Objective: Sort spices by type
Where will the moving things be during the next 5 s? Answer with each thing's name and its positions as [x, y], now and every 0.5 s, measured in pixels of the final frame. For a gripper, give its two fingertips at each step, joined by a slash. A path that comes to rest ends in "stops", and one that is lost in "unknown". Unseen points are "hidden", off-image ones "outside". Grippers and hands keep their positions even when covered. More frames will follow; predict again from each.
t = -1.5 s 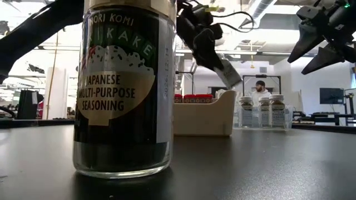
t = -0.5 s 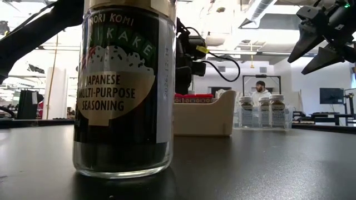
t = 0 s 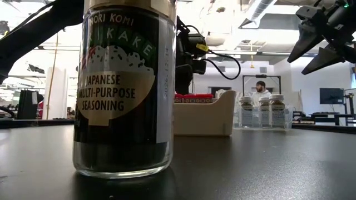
robot's left gripper: [186, 102]/[187, 102] [186, 102]/[186, 102] [183, 85]/[186, 82] [160, 56]/[165, 48] [172, 65]/[173, 53] [134, 45]/[131, 33] [124, 53]/[120, 46] [122, 57]/[119, 51] [121, 58]/[119, 53] stops
robot's right gripper: [288, 62]/[303, 74] [288, 62]/[303, 74] [288, 62]/[302, 74] [284, 57]/[290, 65] [265, 45]/[269, 53] [205, 32]/[211, 41] [185, 63]/[187, 67] [185, 86]/[186, 88] [186, 91]/[186, 94] [185, 109]/[185, 110] [186, 107]/[186, 108]

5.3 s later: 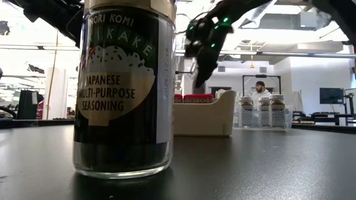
white-capped glass spice jar: [199, 86] [233, 84] [249, 94] [253, 107] [254, 111] stops
robot's left gripper: [120, 60]/[118, 54] [120, 60]/[118, 54] [120, 60]/[119, 54] [119, 61]/[119, 55] [119, 61]/[119, 55] [119, 61]/[119, 55] [119, 61]/[119, 55] [119, 61]/[120, 54] [125, 51]/[127, 43] [151, 15]/outside outside
robot's right gripper: [197, 87]/[197, 89] [233, 71]/[235, 74] [246, 91]/[248, 93] [251, 107]/[251, 108] [249, 109]/[249, 110] [249, 107]/[249, 108] [248, 91]/[250, 94] [255, 46]/[261, 53] [267, 43]/[275, 55] [295, 42]/[297, 58] [320, 59]/[317, 72]

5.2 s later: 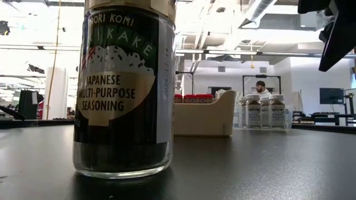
gold-lidded furikake seasoning jar: [126, 85] [126, 85] [120, 85] [122, 84] [126, 82] [130, 81] [158, 21] [141, 24] [128, 62] [125, 87] [126, 101]
robot's left gripper: outside [156, 16]/outside [140, 46]/outside [141, 45]/outside [138, 67]/[121, 33] [140, 67]/[125, 39] outside [142, 14]/[144, 3] [131, 50]/[131, 46] [129, 74]/[129, 72] [129, 92]/[129, 90]
robot's right gripper: [329, 58]/[324, 72] [335, 56]/[328, 70] [332, 56]/[326, 70] [332, 56]/[326, 70] [332, 56]/[326, 70] [331, 55]/[325, 70] [330, 53]/[324, 69] [307, 55]/[308, 69] [280, 64]/[290, 75] [266, 71]/[280, 79] [262, 73]/[277, 80]

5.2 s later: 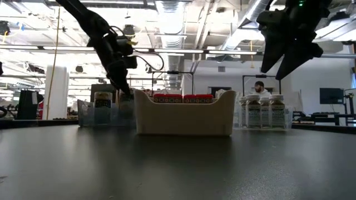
robot's left gripper: [129, 94]/[130, 92] [129, 97]/[130, 95] [129, 100]/[131, 98] [129, 100]/[132, 98] [122, 103]/[125, 102] [123, 101]/[126, 100] [118, 94]/[122, 90] [106, 78]/[114, 75] [110, 52]/[119, 47] [124, 24]/[133, 11] [127, 29]/[138, 9]
robot's right gripper: [262, 73]/[277, 80] [261, 74]/[276, 81] [261, 74]/[277, 81] [260, 73]/[275, 81] [257, 71]/[272, 80] [256, 71]/[272, 80] [256, 71]/[272, 80] [256, 71]/[271, 79] [277, 58]/[294, 69] outside outside

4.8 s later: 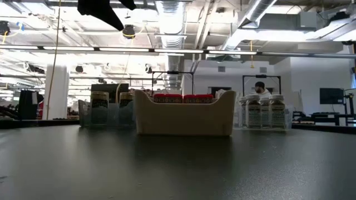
red-lidded rectangular spice tin: hidden hidden hidden hidden hidden [288, 24] [208, 38] [192, 72] [188, 100] [185, 110] [186, 109]
robot's left gripper: [124, 28]/[135, 10] [131, 30]/[144, 7] [132, 29]/[146, 5] [132, 29]/[145, 5] [130, 28]/[132, 12] [129, 32]/[128, 17] [120, 25]/outside [116, 26]/[104, 2] [112, 35]/[100, 13] [111, 38]/[99, 17] [111, 38]/[99, 17]
robot's right gripper: outside outside outside outside outside [289, 5]/[289, 24] [204, 14]/[204, 28] [194, 67]/[191, 73] [189, 89]/[188, 94] [185, 93]/[184, 99] [185, 93]/[184, 98]

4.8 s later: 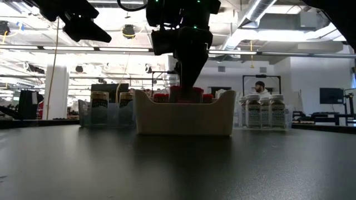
robot's left gripper: [111, 38]/[99, 17] [111, 38]/[99, 17] [111, 38]/[99, 17] [111, 37]/[99, 17] [111, 35]/[99, 12] [110, 33]/[95, 16] [100, 53]/[87, 40] [95, 56]/[83, 45] stops
robot's right gripper: [185, 93]/[184, 98] [185, 93]/[184, 98] [186, 92]/[184, 98] [186, 84]/[184, 93] [190, 5]/[188, 27] [251, 27]/[250, 44] [291, 32]/[290, 53] [305, 49]/[299, 61] [282, 83]/[279, 93] [283, 65]/[271, 80] [302, 33]/[281, 52]

